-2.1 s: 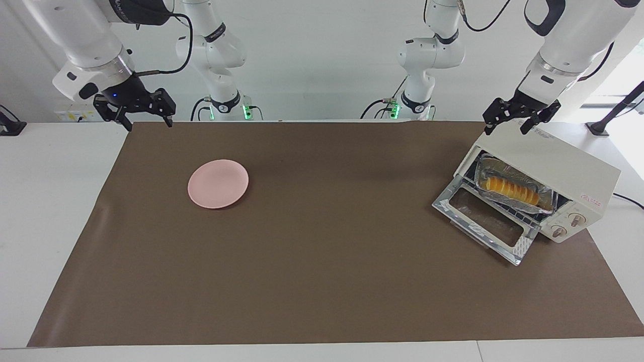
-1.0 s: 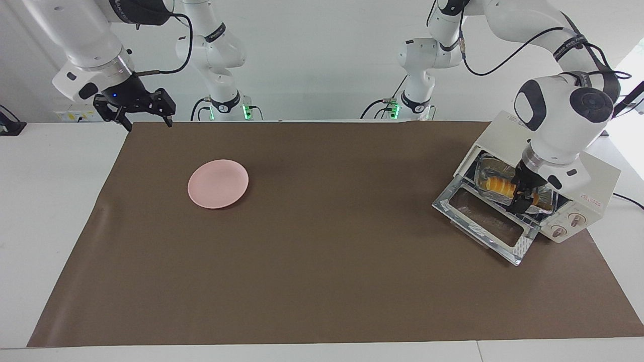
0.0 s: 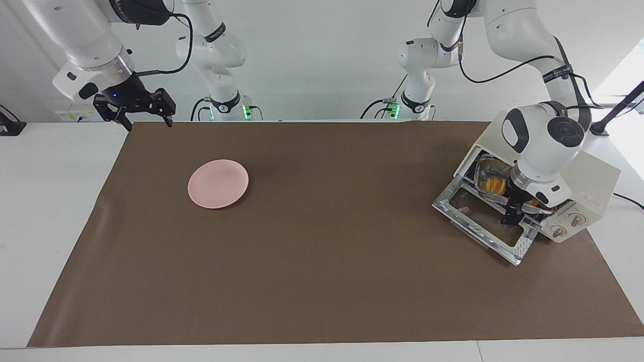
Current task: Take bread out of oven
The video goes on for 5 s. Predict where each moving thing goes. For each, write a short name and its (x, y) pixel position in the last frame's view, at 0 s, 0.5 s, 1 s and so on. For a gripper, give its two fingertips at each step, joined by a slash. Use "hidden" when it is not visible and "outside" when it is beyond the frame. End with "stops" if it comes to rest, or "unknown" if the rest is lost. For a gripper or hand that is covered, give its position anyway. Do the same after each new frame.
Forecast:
yellow ridged bread: (512, 190) (511, 201) (457, 218) (407, 225) (338, 218) (328, 217) (323, 216) stops
foil tray: (514, 187) (513, 197) (460, 213) (411, 219) (344, 212) (334, 211) (328, 211) stops
robot's left gripper: (507, 224)/(507, 201) (506, 215)/(506, 214) (453, 229)/(454, 228) (355, 214)/(355, 214) (320, 212)/(321, 212) (308, 208)/(313, 208) (334, 211)/(363, 205) (489, 177)/(514, 164) (509, 132)/(536, 122) (503, 125)/(532, 118) (497, 125)/(527, 120)
robot's right gripper: (131, 128)/(169, 124) (131, 128)/(169, 124) (131, 128)/(169, 124) (132, 128)/(169, 124) (132, 128)/(169, 124) (134, 128)/(171, 124) (156, 137)/(193, 133) (238, 177)/(270, 174) (288, 213)/(318, 211) (295, 226)/(317, 224) (307, 226)/(309, 226)

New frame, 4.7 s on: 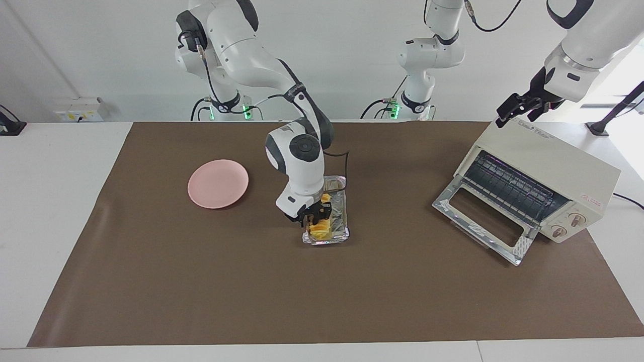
yellow ridged bread: (321, 217) (321, 218) (266, 235) (231, 249) (220, 256) (221, 257) (222, 257) (218, 246) (219, 219) (223, 186) (223, 178)
foil tray: (326, 211) (326, 213) (271, 230) (234, 243) (222, 250) stops
robot's right gripper: (302, 226)/(314, 225) (305, 227)/(307, 226) (246, 243)/(248, 243) (194, 267)/(196, 266) (195, 262)/(209, 259) (199, 257)/(231, 249) (210, 262)/(234, 256) (216, 252)/(222, 250) (211, 202)/(217, 201) (220, 183)/(226, 182) (224, 183)/(229, 183)

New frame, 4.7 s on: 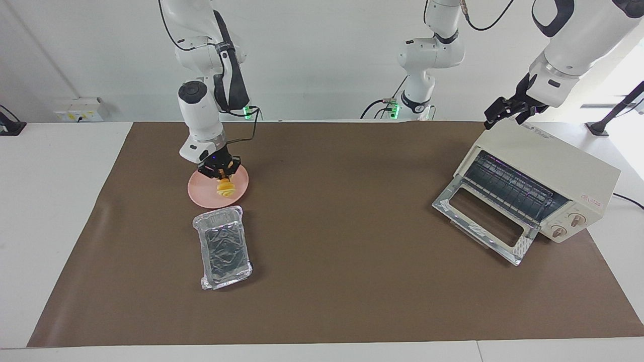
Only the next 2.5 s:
robot's right gripper: (223, 183)/(228, 182) (222, 181)/(230, 180) (181, 153)/(214, 149) (148, 118)/(185, 114) (137, 117)/(174, 112) (137, 117)/(174, 112)

